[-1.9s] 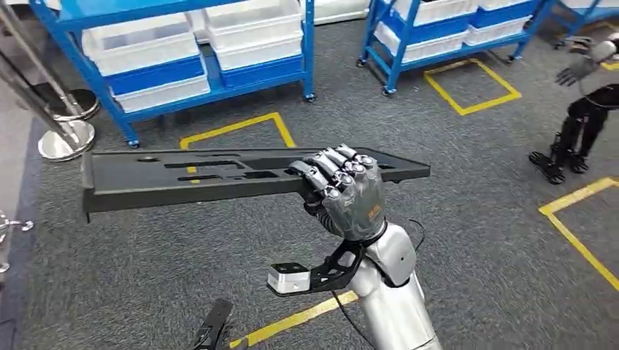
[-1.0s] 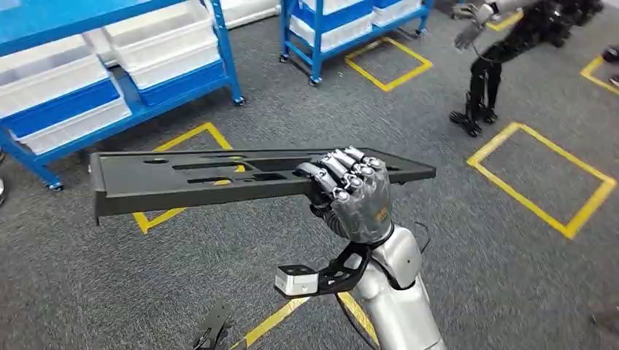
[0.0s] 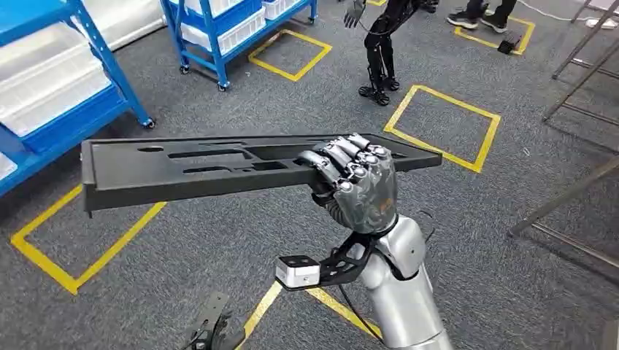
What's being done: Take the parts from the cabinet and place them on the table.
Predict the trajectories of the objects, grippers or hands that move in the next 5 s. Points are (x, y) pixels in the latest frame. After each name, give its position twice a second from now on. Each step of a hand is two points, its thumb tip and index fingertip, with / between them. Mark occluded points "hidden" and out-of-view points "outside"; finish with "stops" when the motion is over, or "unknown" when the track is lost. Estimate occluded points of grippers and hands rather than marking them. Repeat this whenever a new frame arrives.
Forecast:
black plastic panel: (259, 166) (259, 161) (255, 161) (257, 163) (259, 165) (257, 168) (247, 171) (237, 172) (233, 172) (235, 168) (239, 165)
right robot hand: (314, 178)/(296, 158) (313, 174)/(296, 154) (310, 174)/(292, 154) (312, 176)/(294, 155) (314, 177)/(296, 157) (313, 179)/(295, 158) (307, 181)/(289, 159) (302, 180)/(283, 159) (300, 180)/(280, 158) (302, 178)/(282, 156) (304, 177)/(285, 154)

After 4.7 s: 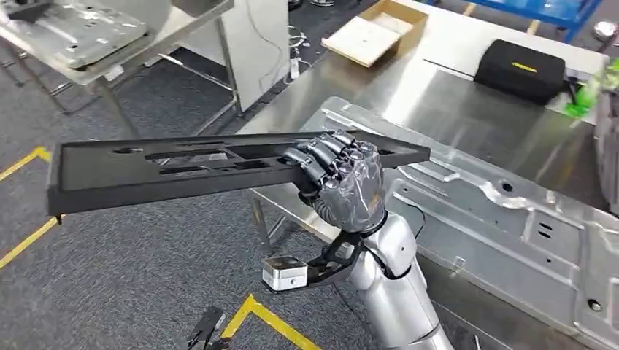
black plastic panel: (236, 166) (241, 164) (247, 162) (276, 145) (298, 124) (332, 116) (365, 126) (381, 147) (367, 150) stops
right robot hand: (303, 177)/(283, 155) (306, 176)/(286, 154) (309, 176)/(288, 153) (319, 162)/(306, 137) (330, 139)/(329, 117) (353, 125)/(357, 105) (373, 128)/(378, 98) (378, 144)/(389, 88) (384, 146)/(416, 77) (375, 150)/(409, 78) (364, 163)/(400, 76)

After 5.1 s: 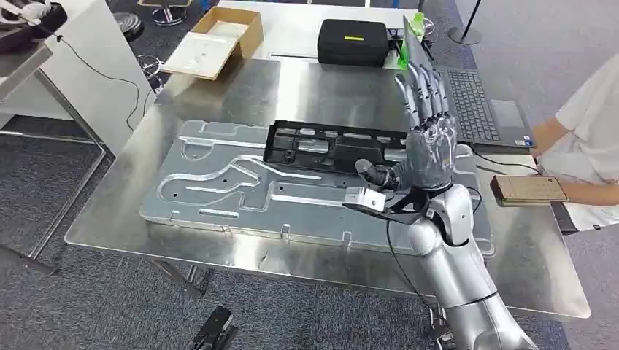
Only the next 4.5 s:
black plastic panel: (362, 151) (406, 168) (447, 184) (487, 204) (533, 242) (576, 277) (593, 303) (607, 324) hidden hidden
right robot hand: (362, 166)/(399, 75) (334, 188)/(363, 88) (320, 193)/(346, 90) (315, 188)/(342, 87) (310, 191)/(336, 91) (303, 192)/(326, 91) (298, 193)/(319, 93) (295, 195)/(315, 97) (294, 204)/(313, 108) (293, 209)/(311, 113)

